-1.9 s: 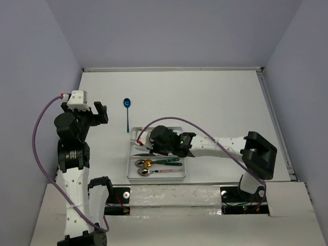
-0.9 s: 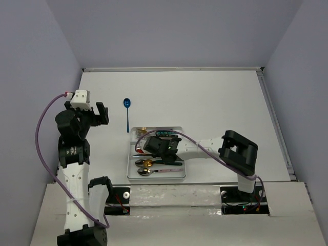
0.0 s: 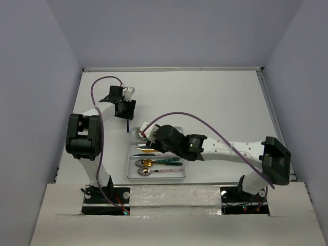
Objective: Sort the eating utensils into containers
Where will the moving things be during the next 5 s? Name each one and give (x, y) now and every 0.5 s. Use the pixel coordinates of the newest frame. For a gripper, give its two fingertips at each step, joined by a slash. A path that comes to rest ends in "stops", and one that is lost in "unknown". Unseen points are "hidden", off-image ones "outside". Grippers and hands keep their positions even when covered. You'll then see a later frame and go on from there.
blue spoon: (128, 114) (127, 112) (125, 109) (121, 100) (114, 92) (108, 99) (97, 105) (88, 105) stops
robot's left gripper: (124, 115)/(133, 117) (128, 112)/(128, 112) (126, 115)/(126, 115) (123, 104)/(123, 104) (116, 91)/(116, 91) (118, 92)/(118, 92) (113, 94)/(119, 96) (86, 103)/(102, 103) (73, 97)/(88, 93) (80, 104)/(92, 100) (86, 98)/(87, 98)
robot's right gripper: (155, 142)/(159, 134) (156, 143)/(160, 135) (157, 144)/(161, 136) (150, 136)/(158, 127) (118, 116)/(128, 107) (110, 112)/(119, 105) (117, 114)/(126, 107) (132, 117)/(142, 109) (138, 125)/(147, 117) (142, 126)/(152, 118) (148, 122)/(159, 113)

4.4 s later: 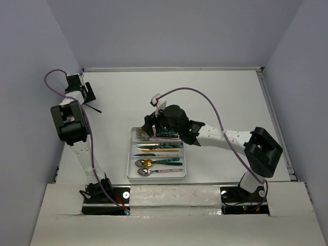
blue spoon: (88, 105) (89, 104) (89, 104) (94, 99) (99, 94) (106, 95) (111, 99) (128, 105) (146, 152) (158, 170) (158, 170)
robot's left gripper: (79, 103)/(92, 99) (84, 99)/(88, 98) (91, 102)/(91, 102) (96, 102)/(96, 102) (99, 84)/(99, 84) (111, 90)/(111, 90) (112, 93)/(112, 93) (99, 95)/(118, 99) (89, 103)/(109, 106) (87, 105)/(108, 107) (88, 106)/(109, 108)
robot's right gripper: (141, 127)/(151, 119) (147, 122)/(157, 114) (152, 120)/(163, 112) (152, 121)/(163, 113) (125, 117)/(136, 107) (108, 114)/(116, 104) (106, 109)/(106, 109) (123, 116)/(123, 116) (154, 154)/(154, 154) (167, 168)/(168, 161) (163, 163)/(166, 150)

